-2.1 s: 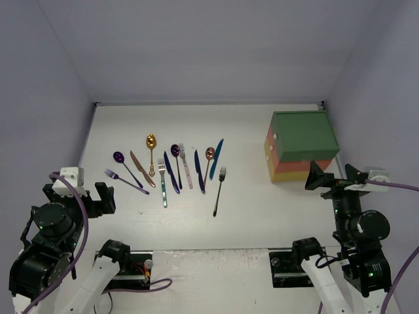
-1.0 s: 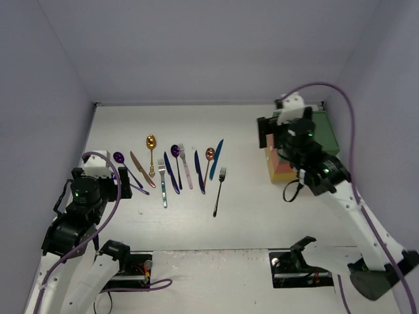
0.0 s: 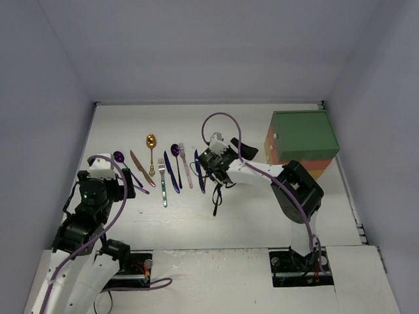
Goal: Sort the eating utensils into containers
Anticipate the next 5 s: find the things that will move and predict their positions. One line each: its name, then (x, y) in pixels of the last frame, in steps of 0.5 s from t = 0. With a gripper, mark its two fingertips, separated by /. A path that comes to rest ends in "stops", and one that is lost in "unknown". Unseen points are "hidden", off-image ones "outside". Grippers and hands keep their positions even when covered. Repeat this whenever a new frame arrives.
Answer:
robot's right gripper: (246, 160)/(257, 150) (256, 167)/(262, 159) (263, 164)/(269, 157) (265, 161)/(268, 158) (266, 160)/(269, 157) (268, 161)/(270, 158) (268, 160)/(269, 158) (264, 159)/(265, 158) (265, 160)/(267, 156) (266, 159)/(268, 155) (268, 159)/(270, 155)

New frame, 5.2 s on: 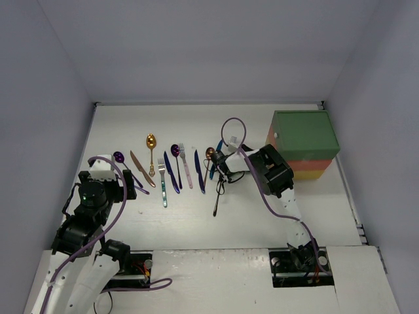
yellow drawer: (289, 158) (289, 158) (280, 158) (268, 158) (266, 159) (266, 159) (266, 159) (263, 159) (260, 160) stops
dark metal fork: (219, 190) (219, 190) (218, 192) (215, 196) stops
robot's right gripper: (268, 159)/(270, 155) (268, 158)/(269, 156) (256, 158)/(257, 156) (242, 160)/(243, 158) (225, 156)/(232, 149) (232, 140)/(250, 135) (231, 156)/(250, 154) (225, 164)/(242, 162) (217, 165)/(234, 163) (215, 148)/(232, 148) (210, 159)/(220, 160)

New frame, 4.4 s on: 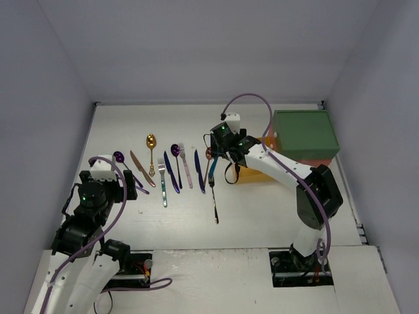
teal blue knife: (216, 159) (216, 159) (216, 159) (216, 159) (216, 159) (216, 159) (216, 159) (216, 161) (216, 161) (225, 152) (249, 147)
dark metal fork: (214, 198) (214, 198) (214, 198) (214, 198) (214, 198) (214, 198) (214, 198) (214, 200) (215, 204) stops
robot's right gripper: (217, 151)/(236, 150) (210, 157)/(220, 158) (212, 165)/(221, 166) (215, 158)/(221, 160) (215, 158)/(220, 159) (216, 159)/(221, 160) (216, 161)/(221, 162) (214, 161)/(217, 162) (218, 160)/(220, 160) (219, 144)/(222, 144) (255, 144)/(258, 144)

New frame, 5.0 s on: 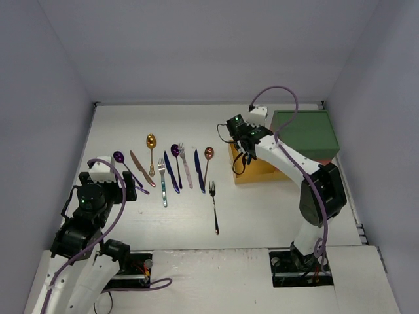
teal blue knife: (249, 147) (248, 155) (248, 161) (249, 163) (249, 163) (249, 163) (249, 163) (248, 163) stops
dark blue knife: (199, 171) (199, 171) (199, 171) (199, 171) (199, 171) (199, 171) (201, 171) (213, 167) (236, 159) (252, 156) (250, 164)
robot's right gripper: (254, 142)/(257, 143) (251, 155)/(254, 157) (239, 160)/(247, 164) (212, 150)/(223, 150) (195, 173)/(205, 169) (195, 176)/(203, 173) (198, 174)/(200, 173) (197, 165)/(199, 164) (246, 137)/(249, 138) (248, 154)/(250, 155) (237, 157)/(248, 161)

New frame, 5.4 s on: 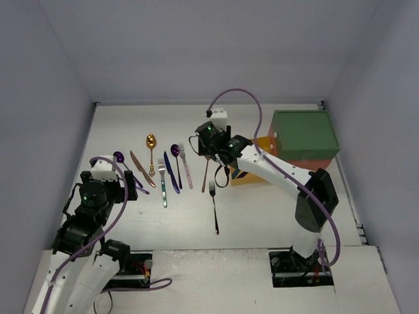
blue-violet knife: (172, 173) (172, 173) (172, 173) (172, 173) (172, 172) (178, 166) (216, 162) (249, 161) stops
robot's left gripper: (106, 181)/(134, 181) (101, 181)/(129, 180) (101, 181)/(129, 180) (101, 181)/(129, 180) (102, 181)/(129, 180) (102, 181)/(129, 180) (102, 181)/(130, 180) (102, 181)/(130, 180) (103, 181)/(131, 180) (116, 175)/(141, 169) (132, 178)/(151, 169)
robot's right gripper: (206, 147)/(220, 146) (170, 173)/(181, 167) (166, 179)/(175, 174) (168, 179)/(175, 175) (170, 176)/(173, 175) (174, 171)/(178, 170) (212, 146)/(216, 146) (244, 152)/(247, 153) (241, 160)/(250, 165) (238, 142)/(254, 147) (242, 150)/(261, 150)

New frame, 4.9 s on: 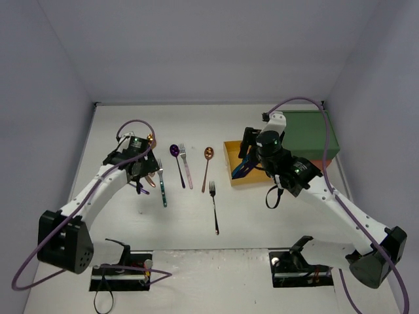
robot's left gripper: (130, 177)/(152, 169) (136, 175)/(146, 169) (142, 174)/(149, 169) (140, 171)/(145, 168) (141, 170)/(144, 167) (143, 169)/(146, 167) (141, 167)/(150, 163) (143, 168)/(147, 166) stops
robot's right gripper: (242, 144)/(260, 146) (241, 163)/(259, 161) (242, 165)/(260, 163) (242, 167)/(260, 164) (241, 168)/(258, 165) (238, 169)/(255, 166) stops

